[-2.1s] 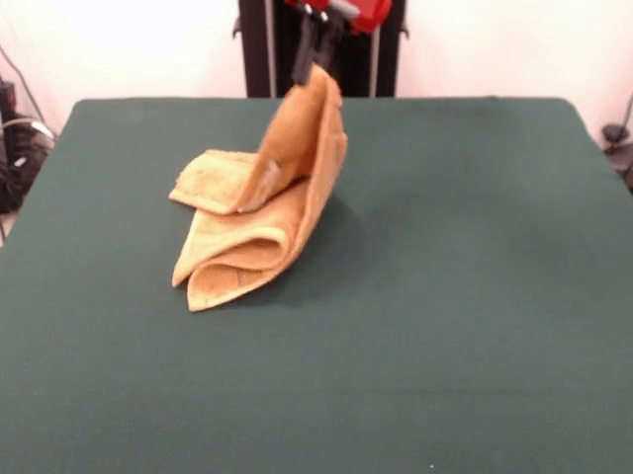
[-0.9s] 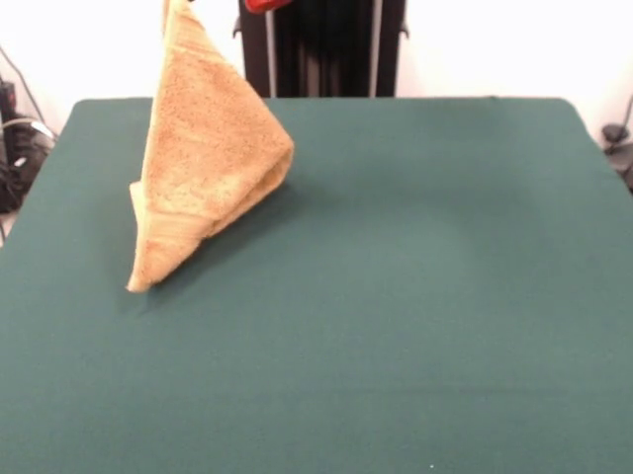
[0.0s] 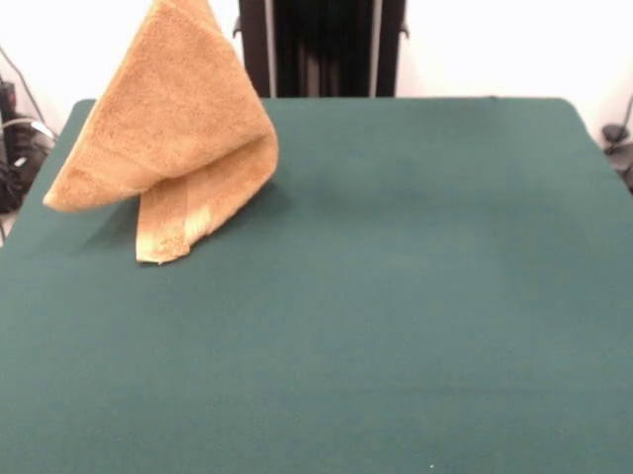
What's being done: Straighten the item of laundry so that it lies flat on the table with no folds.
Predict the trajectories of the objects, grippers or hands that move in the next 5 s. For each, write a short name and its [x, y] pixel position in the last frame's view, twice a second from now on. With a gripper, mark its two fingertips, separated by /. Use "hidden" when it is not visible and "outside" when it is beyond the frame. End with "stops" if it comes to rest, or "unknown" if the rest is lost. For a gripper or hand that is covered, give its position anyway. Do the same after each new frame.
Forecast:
orange towel: [179, 128] [174, 114] [193, 111] [213, 118] [228, 118] [243, 117] [241, 117] [254, 118] [357, 132] [435, 138] [451, 142]

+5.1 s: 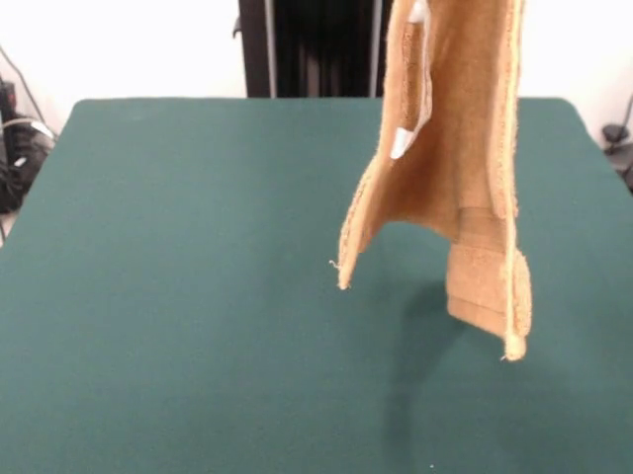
orange towel: [453, 143] [420, 128] [336, 120] [186, 118] [82, 122] [10, 154] [8, 232] [17, 278] [33, 290] [40, 291] [51, 276]

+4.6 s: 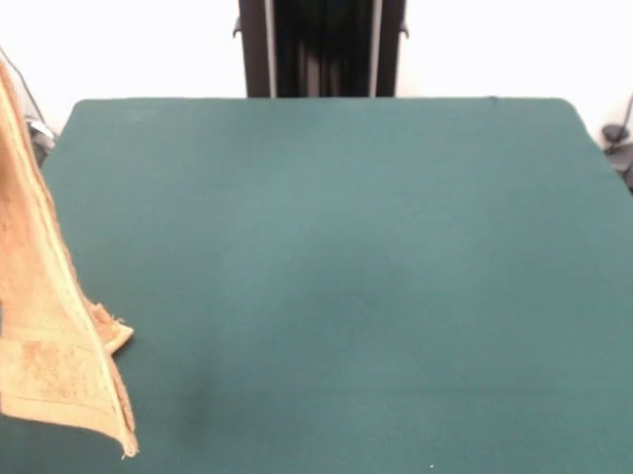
orange towel: [42, 291] [53, 272] [101, 265] [158, 284] [182, 306] [200, 310] [226, 300] [265, 276] [302, 257] [372, 234] [435, 214]
gripper: outside outside [88, 28]/[88, 28] [213, 69]/[213, 69] [251, 129]/[251, 129] [302, 148]/[302, 148] [337, 153]/[337, 153] [373, 149]/[373, 149] [416, 139]/[416, 139] [487, 110]/[487, 110] [563, 89]/[563, 89]

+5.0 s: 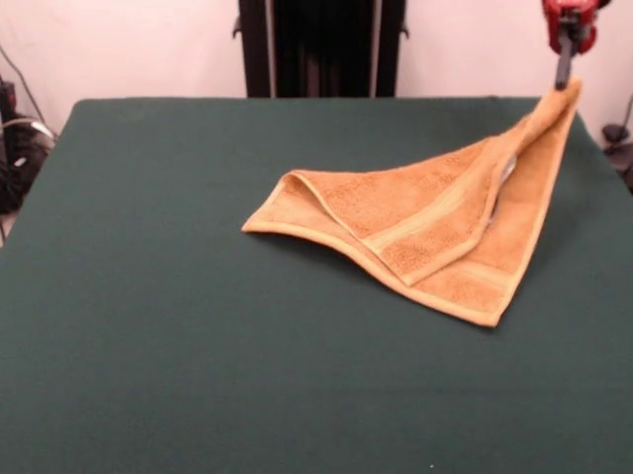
orange towel: [435, 214] [428, 223] stops
gripper: [563, 89]/[563, 89] [565, 115]/[562, 103] [564, 122]/[559, 107] [588, 88]/[580, 73] [557, 2]/outside outside outside outside outside outside outside

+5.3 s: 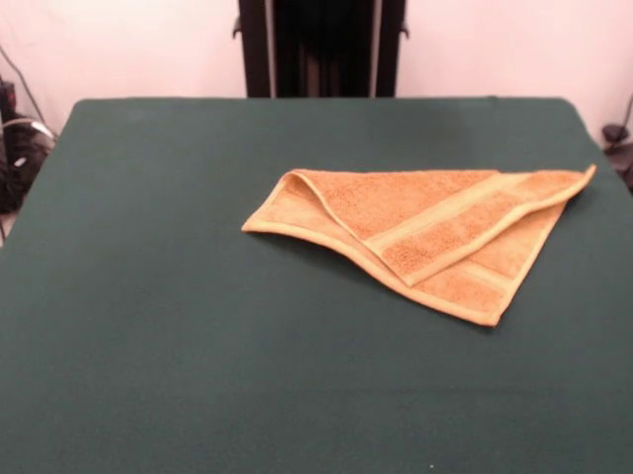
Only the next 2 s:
gripper: outside outside outside [87, 41]/[23, 15] [89, 96]/[28, 74]

